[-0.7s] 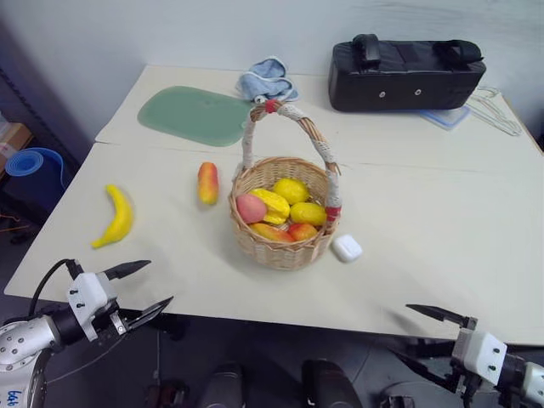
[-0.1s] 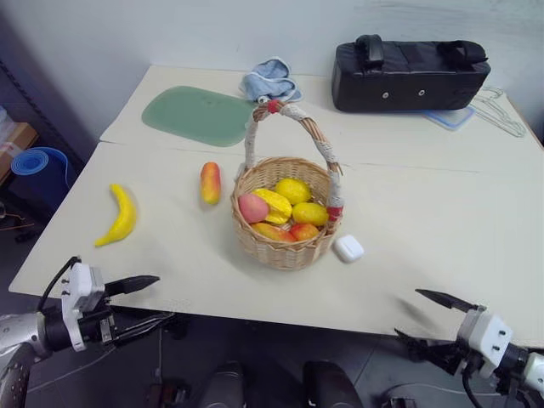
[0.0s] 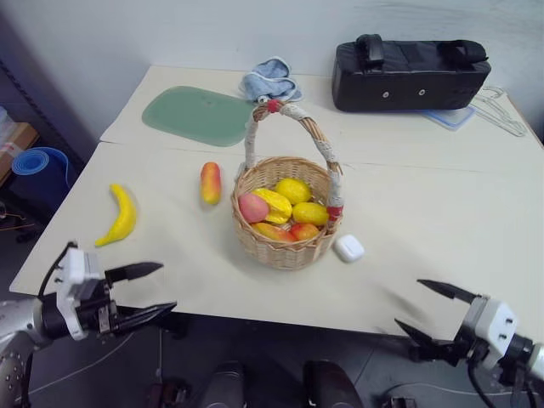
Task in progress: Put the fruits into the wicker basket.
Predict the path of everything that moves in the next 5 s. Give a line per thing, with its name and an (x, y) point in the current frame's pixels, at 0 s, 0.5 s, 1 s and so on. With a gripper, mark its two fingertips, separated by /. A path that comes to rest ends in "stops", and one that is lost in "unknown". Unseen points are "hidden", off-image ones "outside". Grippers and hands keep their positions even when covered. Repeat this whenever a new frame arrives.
white earbuds case: (348, 248) (344, 246) (373, 242) (451, 236) (497, 232) hidden (501, 245) (497, 241) (496, 238) (497, 238) hidden
yellow banana: (122, 218) (115, 220) (110, 222) (105, 224) (103, 225) (104, 224) (113, 220) (107, 222) (116, 218) (187, 201) (273, 195)
red-yellow oblong mango: (210, 183) (204, 184) (199, 185) (196, 185) (194, 186) (195, 186) (203, 184) (198, 184) stops
wicker basket with handle: (286, 200) (281, 199) (276, 199) (273, 199) (271, 199) (273, 200) (281, 201) (277, 200) stops
left gripper: (164, 265)/(178, 303) (179, 250)/(190, 292) (194, 236)/(204, 281) (209, 224)/(220, 271) (167, 216)/(185, 252) (56, 227)/(80, 240) (37, 258)/(33, 272) (79, 242)/(89, 251) (113, 231)/(128, 241) (175, 219)/(183, 237) (245, 195)/(249, 222)
right gripper: (416, 280)/(394, 319) (367, 247)/(352, 280) (366, 227)/(356, 251) (439, 227)/(429, 234) (470, 209)/(452, 217) (426, 181)/(394, 213) (348, 203)/(325, 261) (343, 192)/(320, 248) (349, 184)/(324, 237) (371, 171)/(342, 221) (388, 152)/(352, 202)

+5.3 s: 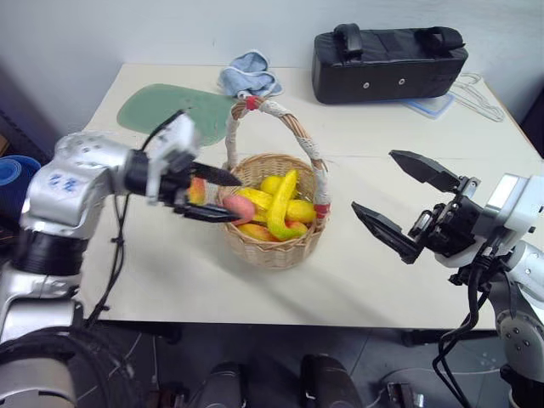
yellow banana: (283, 208) (284, 207) (285, 207) (284, 206) (286, 205) (299, 205) (293, 206) (290, 203) (286, 203) (397, 176) (449, 188)
red-yellow oblong mango: (194, 184) (195, 184) (195, 184) (193, 181) (195, 166) (196, 174) (274, 194) (275, 208) (272, 208) (382, 177) (438, 189)
wicker basket with handle: (273, 198) (275, 198) (276, 197) (275, 197) (279, 197) (294, 196) (288, 195) (283, 195) (279, 196) (405, 157) (451, 178)
left gripper: (243, 183)/(243, 218) (213, 181)/(215, 205) (205, 170)/(209, 181) (203, 166)/(210, 170) (200, 160)/(211, 167) (194, 167)/(204, 196) (241, 173)/(249, 205) (164, 163)/(168, 206) (182, 178)/(187, 224) (226, 163)/(225, 211) (234, 172)/(233, 213)
right gripper: (389, 152)/(351, 202) (379, 148)/(346, 201) (373, 136)/(343, 191) (368, 128)/(339, 185) (370, 131)/(337, 186) (397, 135)/(360, 186) (373, 166)/(341, 209) (338, 183)/(304, 218) (308, 193)/(303, 202) (443, 170)/(434, 176) (492, 186)/(471, 194)

